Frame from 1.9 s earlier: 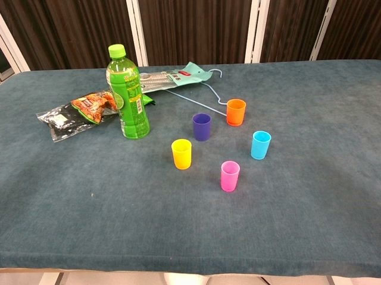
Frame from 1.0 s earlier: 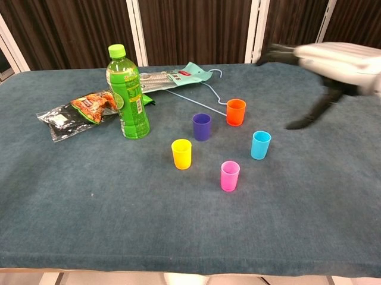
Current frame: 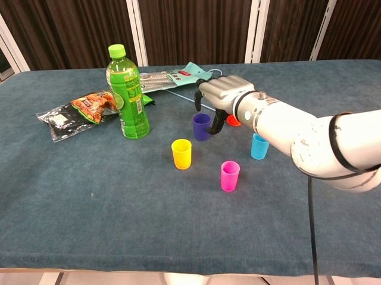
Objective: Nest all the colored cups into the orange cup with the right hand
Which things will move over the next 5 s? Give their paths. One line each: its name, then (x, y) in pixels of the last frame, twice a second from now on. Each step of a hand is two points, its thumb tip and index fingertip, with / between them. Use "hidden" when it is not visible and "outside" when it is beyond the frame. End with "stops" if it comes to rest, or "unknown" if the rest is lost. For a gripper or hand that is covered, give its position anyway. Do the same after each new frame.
purple cup: (202, 127) (209, 118) (240, 73) (238, 91) (236, 105) hidden (236, 111) stops
yellow cup: (182, 154) (182, 154) (182, 154) (182, 154) (182, 154) (182, 154) (182, 154) (182, 147) (226, 76) (240, 90) (236, 110)
right robot hand: (208, 131)/(198, 110) (212, 123)/(206, 106) (243, 78)/(240, 55) (240, 96)/(237, 78) (226, 105)/(215, 71) (209, 137)/(191, 104) (192, 158)/(178, 136) (184, 152)/(178, 134) (226, 81)/(227, 60) (240, 94)/(239, 77) (239, 102)/(232, 72)

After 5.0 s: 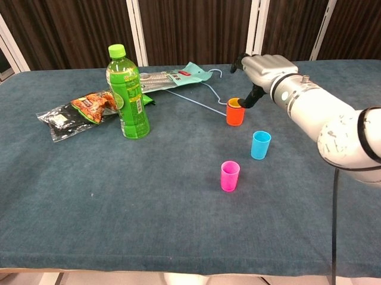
light blue cup: (260, 145) (260, 145) (260, 145) (260, 145) (252, 101) (245, 83) (238, 102) (236, 110) stops
pink cup: (230, 176) (230, 176) (230, 176) (230, 176) (230, 176) (230, 176) (230, 176) (230, 176) (230, 176) (229, 176) (227, 154)
right robot hand: (239, 102)/(232, 72) (254, 116)/(235, 80) (277, 145)/(258, 121) (265, 149)/(255, 132) (255, 105)/(250, 88) (246, 86)/(244, 66) (240, 100)/(235, 65) (226, 112)/(211, 67) (242, 162)/(219, 127) (240, 181)/(222, 159) (232, 159)/(221, 141)

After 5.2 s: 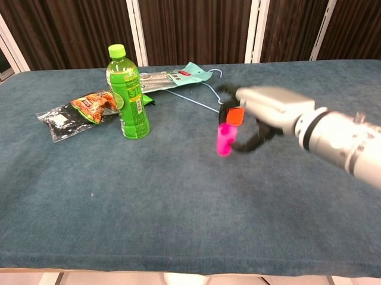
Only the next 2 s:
pink cup: (226, 140) (238, 84) (238, 94) (237, 104) (236, 109)
right robot hand: (231, 145)/(221, 126) (239, 89)/(237, 72) (240, 98)/(237, 79) (242, 105)/(236, 82) outside

